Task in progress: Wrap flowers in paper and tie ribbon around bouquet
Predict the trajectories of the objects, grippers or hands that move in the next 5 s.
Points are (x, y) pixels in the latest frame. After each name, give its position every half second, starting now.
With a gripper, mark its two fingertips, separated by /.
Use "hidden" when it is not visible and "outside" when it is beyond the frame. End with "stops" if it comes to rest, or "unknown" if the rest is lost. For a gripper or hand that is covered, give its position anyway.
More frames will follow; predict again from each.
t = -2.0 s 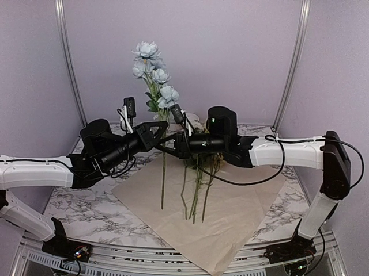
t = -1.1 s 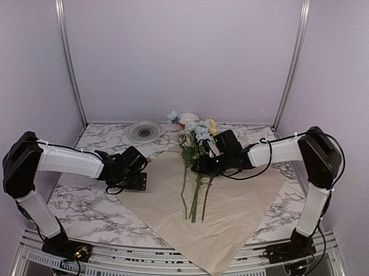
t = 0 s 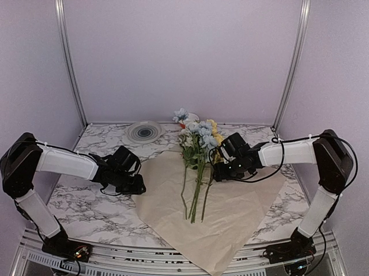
blue flower stem: (197, 152) (193, 155) (183, 162) (178, 165) (177, 165) (178, 164) stops
white flower stem: (186, 164) (182, 166) (170, 175) (169, 175) (169, 174) (169, 174) stops
yellow flower stem: (212, 160) (209, 162) (196, 168) stops
peach wrapping paper: (204, 201) (198, 203) (189, 210) (189, 210) (188, 210) (187, 210) stops
robot's left gripper: (138, 190)/(145, 190) (133, 191)/(133, 191) (122, 203)/(122, 203) (122, 204)/(122, 204) (122, 201)/(122, 201) (111, 193)/(122, 193) (119, 178)/(132, 183) (151, 201)/(160, 207) (164, 199)/(172, 207) (183, 221)/(184, 242) (191, 262)/outside
robot's right gripper: (213, 176)/(227, 175) (219, 176)/(233, 175) (198, 167)/(211, 162) (171, 176)/(178, 172) (166, 175)/(176, 167) (191, 175)/(203, 168) (197, 192)/(208, 186) (193, 193)/(204, 188) (190, 193)/(201, 188) (198, 184)/(209, 179) (203, 194)/(213, 189)

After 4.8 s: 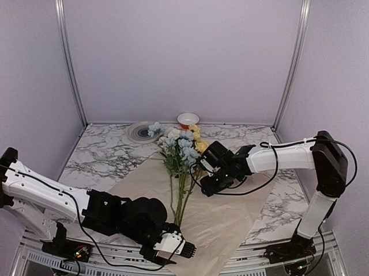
peach wrapping paper: (186, 209) (186, 208) (185, 204) (185, 200) (184, 197) (184, 194) stops
robot's left gripper: (184, 243)/(175, 264) (201, 262)/outside (195, 263)/(195, 263) (193, 236)/(193, 236) (183, 212)/(183, 212) (179, 205)/(179, 205) (179, 201)/(179, 201) (179, 202)/(179, 202) (183, 227)/(183, 227) (181, 229)/(181, 229) (176, 219)/(176, 219)
robot's right gripper: (202, 192)/(213, 187) (200, 197)/(211, 192) (201, 199)/(212, 193) (203, 201)/(213, 196) (206, 186)/(215, 180) (212, 195)/(221, 186) (217, 214)/(225, 211) (227, 216)/(238, 214) (233, 218)/(235, 217) (237, 225)/(238, 225) (216, 212)/(222, 208)

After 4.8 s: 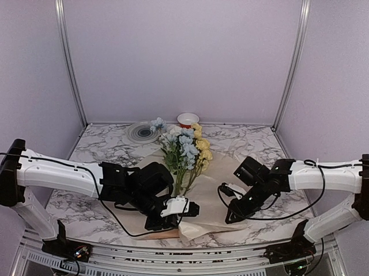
white flower stem: (172, 170) (172, 170) (172, 170) (172, 170) (175, 170) (178, 169) (179, 168) stops
robot's left gripper: (178, 226)/(178, 226) (175, 215)/(175, 215) (177, 212)/(177, 212) (173, 188)/(177, 197) (172, 205)/(173, 207) (185, 205)/(187, 207) (171, 186)/(178, 194) (170, 188)/(176, 198) (174, 213)/(177, 219) (170, 213)/(173, 219) (169, 212)/(172, 219)
robot's right gripper: (226, 222)/(231, 220) (209, 213)/(217, 202) (207, 216)/(209, 214) (210, 218)/(210, 218) (213, 225)/(213, 225) (212, 225)/(212, 225) (216, 216)/(216, 216) (217, 216)/(217, 216) (215, 208)/(215, 208) (224, 193)/(234, 192) (206, 211)/(209, 210)

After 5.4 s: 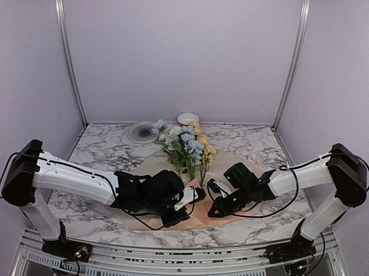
blue flower stem: (187, 158) (187, 158) (187, 158) (187, 158) (188, 157) (188, 157) (189, 157) (189, 155) (188, 154) (187, 151) (186, 149)
white flower stem: (179, 166) (179, 166) (179, 166) (179, 166) (179, 166) (179, 166) (179, 165) (179, 164) (177, 162) (176, 160) (175, 158)
peach wrapping paper: (184, 190) (184, 190) (184, 191) (185, 191) (185, 191) (185, 191) (186, 190) (186, 189) (185, 186) (184, 184) (183, 181)
robot's left gripper: (184, 210)/(187, 218) (170, 224)/(173, 229) (140, 231)/(144, 235) (192, 199)/(197, 206) (197, 210)/(200, 217) (197, 210)/(201, 216) (204, 208)/(207, 215) (206, 203)/(210, 210) (198, 199)/(202, 206) (189, 193)/(193, 199) (189, 193)/(194, 200)
robot's right gripper: (209, 215)/(211, 214) (210, 214)/(212, 214) (213, 214)/(215, 214) (214, 214)/(217, 213) (222, 214)/(224, 214) (249, 211)/(253, 211) (253, 200)/(263, 202) (246, 208)/(252, 210) (232, 208)/(233, 208) (228, 203)/(233, 204) (235, 207)/(245, 213)

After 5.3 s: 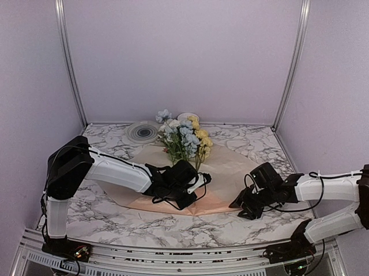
peach wrapping paper: (183, 179) (182, 179) (182, 179) (179, 179) (174, 178) (171, 178) (168, 177) (165, 175) (163, 175) stops
robot's left gripper: (190, 193)/(194, 200) (191, 193)/(195, 200) (196, 192)/(201, 200) (200, 194)/(204, 201) (197, 194)/(203, 200) (191, 180)/(198, 187) (155, 194)/(167, 200) (165, 200)/(166, 200) (165, 195)/(167, 196) (152, 182)/(162, 185) (158, 178)/(167, 176)
robot's right gripper: (230, 206)/(238, 215) (234, 212)/(234, 212) (239, 206)/(239, 206) (226, 185)/(226, 185) (207, 182)/(207, 182) (202, 188)/(202, 188) (195, 187)/(195, 187) (179, 184)/(179, 184) (165, 194)/(165, 194) (166, 198)/(166, 198) (166, 197)/(166, 197)

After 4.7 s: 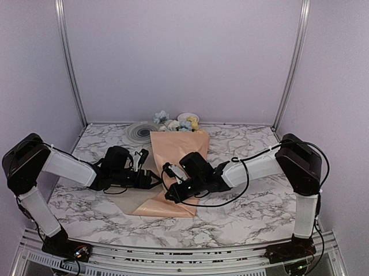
robot's left gripper: (152, 181)/(162, 181) (161, 173)/(168, 172) (155, 175)/(155, 175) (153, 179)/(153, 179) (134, 170)/(142, 168) (142, 162)/(145, 162) (151, 193)/(154, 193) (156, 188)/(159, 188) (156, 198)/(157, 198) stops
robot's right gripper: (166, 197)/(166, 197) (165, 197)/(165, 197) (166, 198)/(171, 195) (162, 200)/(165, 197) (164, 208)/(166, 206) (163, 208)/(165, 206) (163, 208)/(165, 207) (163, 209)/(165, 207) (164, 208)/(167, 207) (188, 181)/(190, 181) (206, 145)/(208, 147)

